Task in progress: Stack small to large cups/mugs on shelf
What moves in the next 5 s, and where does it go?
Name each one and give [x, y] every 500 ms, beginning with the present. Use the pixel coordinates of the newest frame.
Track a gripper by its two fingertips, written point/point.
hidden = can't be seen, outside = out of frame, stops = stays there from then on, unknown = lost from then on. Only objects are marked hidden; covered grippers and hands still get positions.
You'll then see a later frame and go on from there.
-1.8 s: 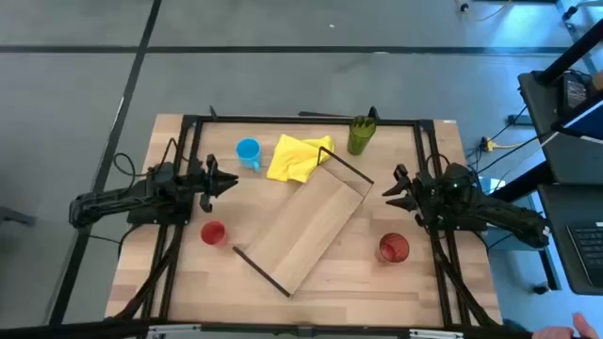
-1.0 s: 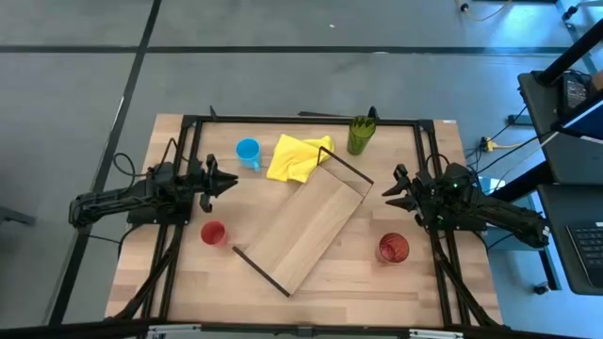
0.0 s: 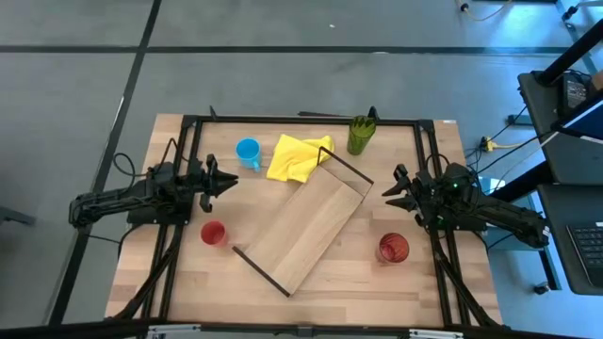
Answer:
robot's right gripper: [385, 202]/[382, 196] [386, 201]/[383, 196] [429, 167]/[422, 162] [392, 122]/[394, 117] [376, 105]/[382, 102] [378, 113]/[383, 111] [372, 115]/[381, 112] [369, 117]/[378, 113] [367, 118]/[375, 114] [365, 122]/[373, 117] [366, 132]/[374, 127]

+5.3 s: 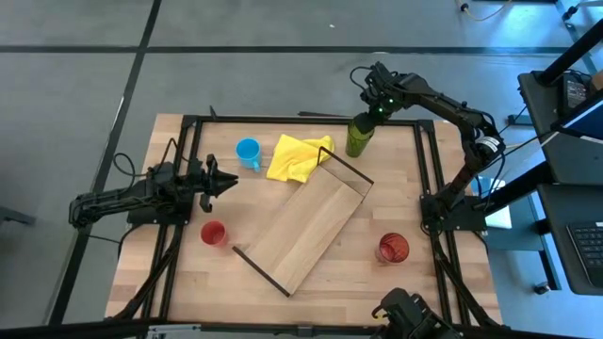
green textured tumbler: [358, 137] [357, 132] [348, 126] [336, 149] [334, 174] [333, 184] [340, 176] stops
robot's right gripper: [365, 126]/[370, 122] [366, 126]/[366, 126] [355, 101]/[355, 101] [348, 139]/[348, 139] [344, 165]/[344, 165] [340, 169]/[340, 169] [346, 161]/[346, 161] [346, 164]/[346, 163] [345, 165]/[346, 161] [346, 161]/[350, 153] [362, 164]/[363, 153]

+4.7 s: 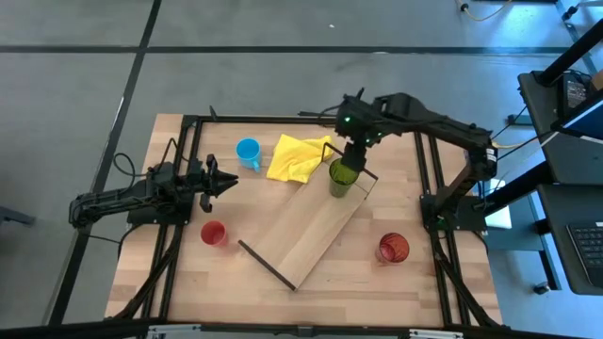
red textured glass: [393, 249] [393, 249] [393, 249] [393, 249] [393, 249] [393, 249] [393, 249] [393, 249] [391, 249] [385, 249] [379, 250]
robot's right gripper: [348, 150]/[352, 141] [374, 168]/[374, 156] [401, 184]/[402, 174] [412, 213]/[416, 204] [401, 232]/[405, 224] [400, 239]/[403, 232] [401, 239]/[404, 231] [398, 238]/[401, 229] [396, 238]/[400, 229] [395, 239]/[395, 239] [382, 235]/[382, 235]

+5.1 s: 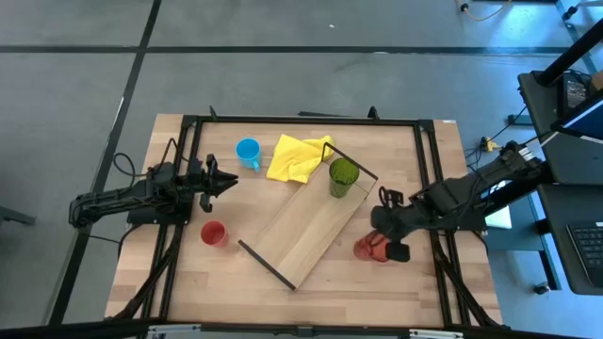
red textured glass: [373, 247] [338, 223] [329, 218] [328, 214] hidden hidden hidden hidden hidden [322, 205] [322, 205]
robot's right gripper: [377, 231]/[377, 231] [346, 206]/[346, 206] [341, 206]/[341, 206] [344, 209]/[344, 209] [340, 213]/[340, 213] [340, 214]/[340, 214] [336, 210]/[336, 210] [333, 208]/[337, 209] [336, 207]/[340, 208] [300, 178]/[306, 178] [273, 167]/[278, 166]

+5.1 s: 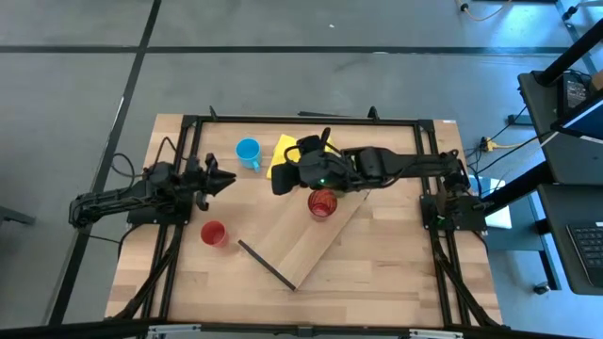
robot's left gripper: [235, 176]/[235, 179] [214, 164]/[211, 166] [204, 157]/[200, 158] [207, 187]/[206, 191] [183, 200]/[184, 203] [196, 203]/[196, 205] [194, 196]/[195, 199] [204, 201]/[204, 205] [208, 213]/[209, 220] [210, 221]/[211, 227] [214, 222]/[214, 228]
robot's right gripper: [275, 168]/[279, 167] [280, 172]/[284, 170] [280, 163]/[284, 160] [276, 159]/[280, 156] [275, 158]/[279, 155] [274, 158]/[278, 154] [275, 154]/[278, 151] [275, 154]/[279, 151] [275, 158]/[280, 153] stops

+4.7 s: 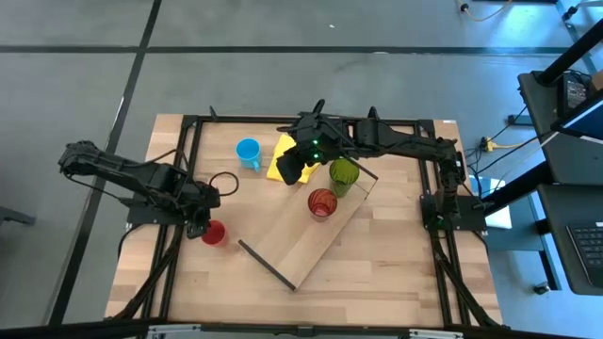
small red cup: [215, 234] [213, 237] [227, 230] [250, 218] [271, 209] [285, 218] [298, 226] stops
robot's left gripper: [211, 219]/[211, 226] [213, 223]/[214, 228] [214, 215]/[214, 215] [244, 184]/[244, 184] [272, 199]/[272, 199] [295, 214]/[295, 214] [301, 217]/[301, 217] [301, 215]/[301, 217] [295, 204]/[296, 207] [260, 166]/[261, 168] [251, 159]/[251, 165]
robot's right gripper: [278, 160]/[284, 154] [280, 158]/[286, 153] [281, 151]/[287, 146] [297, 112]/[304, 106] [323, 135]/[332, 130] [337, 155]/[346, 149] [342, 169]/[350, 162] [346, 167]/[354, 161] stops

